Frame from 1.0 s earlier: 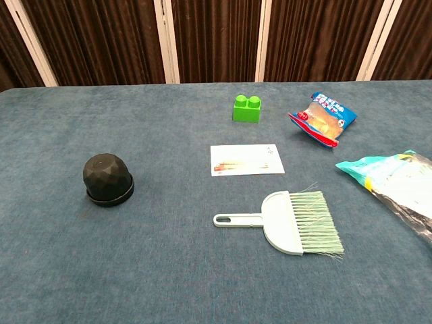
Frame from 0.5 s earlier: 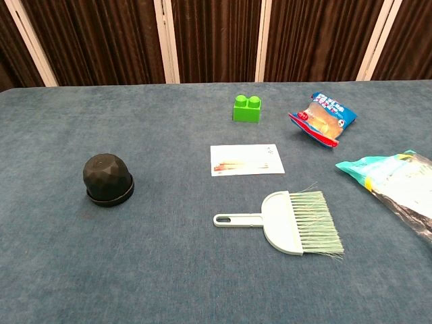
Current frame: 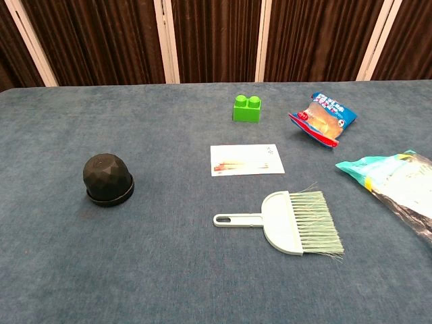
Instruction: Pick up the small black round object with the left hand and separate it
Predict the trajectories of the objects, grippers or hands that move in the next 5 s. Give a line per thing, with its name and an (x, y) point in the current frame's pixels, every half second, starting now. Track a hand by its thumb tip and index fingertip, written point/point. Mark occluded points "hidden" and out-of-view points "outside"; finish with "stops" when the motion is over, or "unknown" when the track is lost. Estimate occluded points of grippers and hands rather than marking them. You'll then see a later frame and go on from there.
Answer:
black faceted dice cup cover: (107, 177) (107, 177) (107, 177) (109, 177) (109, 178) (112, 173) (117, 159) (138, 105) (119, 128) (89, 37) (65, 122)
round black base tray: (111, 188) (111, 188) (111, 188) (112, 189) (113, 190) (115, 184) (121, 170) (143, 120) (124, 141) (97, 56) (74, 135)
left robot hand with orange fingertips: outside (56, 207)/(54, 134) (102, 213)/(99, 148) (119, 214)/(113, 147) (117, 213)/(112, 148) (117, 204)/(112, 142) (124, 190)/(118, 128) (145, 143)/(138, 72) (124, 161)/(123, 99) (101, 82)/(91, 22) (74, 155)/(72, 96)

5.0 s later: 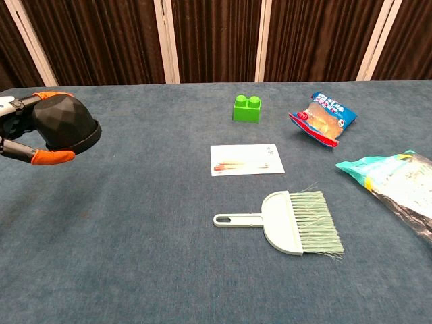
black faceted dice cup cover: (65, 122) (59, 20) (59, 93) (80, 153) (100, 167) (108, 168) (109, 167) (115, 161) (127, 151) (172, 168) (185, 172)
round black base tray: (74, 135) (70, 29) (68, 104) (86, 165) (104, 179) (111, 179) (112, 179) (117, 176) stops
left robot hand with orange fingertips: (74, 155)/(72, 96) (71, 56)/(60, 16) (68, 126)/(67, 76) (86, 183)/(87, 130) (103, 195)/(102, 144) (104, 187)/(104, 138) (100, 172)/(105, 127) (111, 165)/(116, 125) (123, 154)/(127, 112) (170, 173)/(174, 127) (151, 179)/(157, 104)

